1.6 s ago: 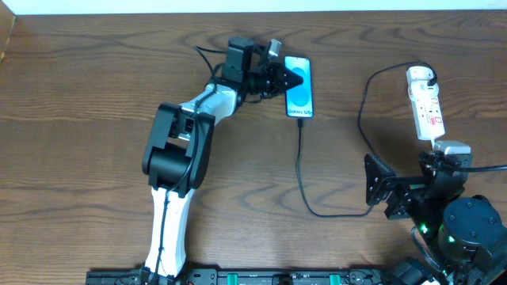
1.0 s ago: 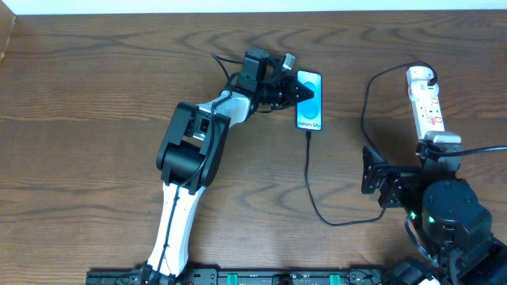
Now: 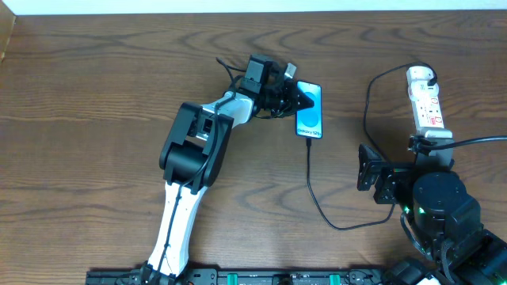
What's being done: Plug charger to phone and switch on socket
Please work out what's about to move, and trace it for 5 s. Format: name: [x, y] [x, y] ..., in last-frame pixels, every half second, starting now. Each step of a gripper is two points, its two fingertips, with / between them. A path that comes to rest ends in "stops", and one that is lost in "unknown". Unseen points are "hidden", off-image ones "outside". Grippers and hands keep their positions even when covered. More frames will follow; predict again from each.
blue-screen smartphone: [309, 109] [308, 108] [306, 106] [301, 103] [298, 102] [299, 105] [300, 106] [304, 108] stops
robot's left gripper: [310, 105]/[312, 104] [308, 103]/[316, 97] [306, 102]/[319, 93] [300, 99]/[317, 88] [293, 100]/[311, 91] [294, 102]/[315, 98] [292, 103]/[315, 100] [292, 104]/[317, 105] [280, 101]/[307, 100] [209, 108]/[240, 103] [122, 131]/[168, 120]
robot's right gripper: [363, 145]/[413, 145] [362, 145]/[413, 145] [362, 145]/[413, 145] [363, 145]/[413, 146] [363, 145]/[413, 145] [362, 144]/[412, 144] [360, 143]/[410, 143] [356, 144]/[406, 144] [350, 143]/[399, 142] [347, 138]/[397, 138] [346, 135]/[353, 135]

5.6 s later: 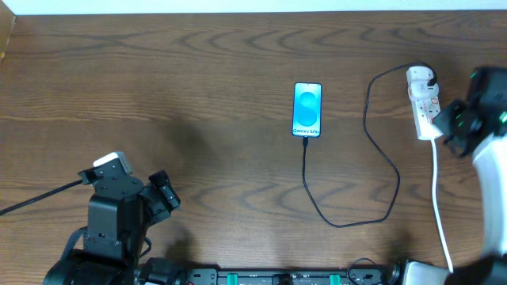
robot's left gripper: [125, 192]/[164, 174] [125, 193]/[164, 175] [125, 193]/[163, 175] [125, 193]/[163, 175] [125, 193]/[163, 175] [125, 193]/[164, 175] [125, 193]/[163, 175] [125, 193]/[164, 175] [125, 193]/[163, 175] [119, 196]/[156, 176] [88, 231]/[121, 204]
robot's right gripper: [455, 125]/[455, 125] [451, 96]/[451, 96] [444, 90]/[444, 90] [446, 94]/[446, 94] [448, 93]/[448, 93] [443, 92]/[443, 92] [443, 96]/[443, 96] [441, 96]/[441, 96] [436, 100]/[436, 100] [493, 88]/[493, 88] outside

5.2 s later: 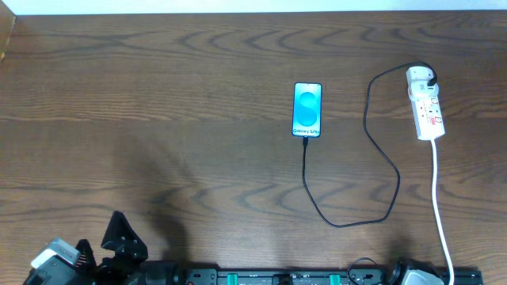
robot's left gripper: [86, 238]/[118, 212] [94, 259]/[127, 233] stops

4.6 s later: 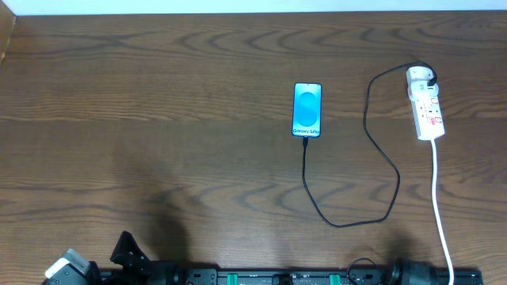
robot's right gripper: outside outside [435, 269]/[492, 257] [412, 231]/[458, 232] [396, 205]/[427, 221] [407, 197]/[420, 225] [408, 197]/[420, 226] [432, 188]/[440, 219] [447, 149]/[460, 169] [425, 147]/[444, 162] [407, 151]/[431, 165]

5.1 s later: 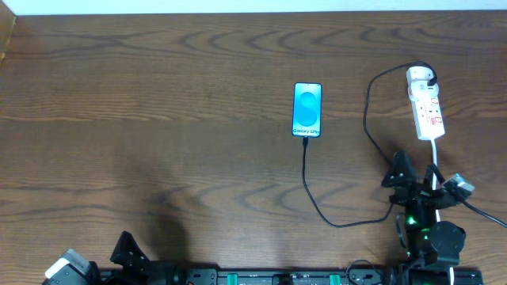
robot's left gripper: [93, 260]/[126, 234] [94, 260]/[126, 234] [94, 260]/[126, 234] [94, 260]/[126, 234] [92, 262]/[128, 232] [87, 238]/[124, 212] [109, 189]/[145, 168] [126, 171]/[164, 158] [132, 165]/[173, 159] stops

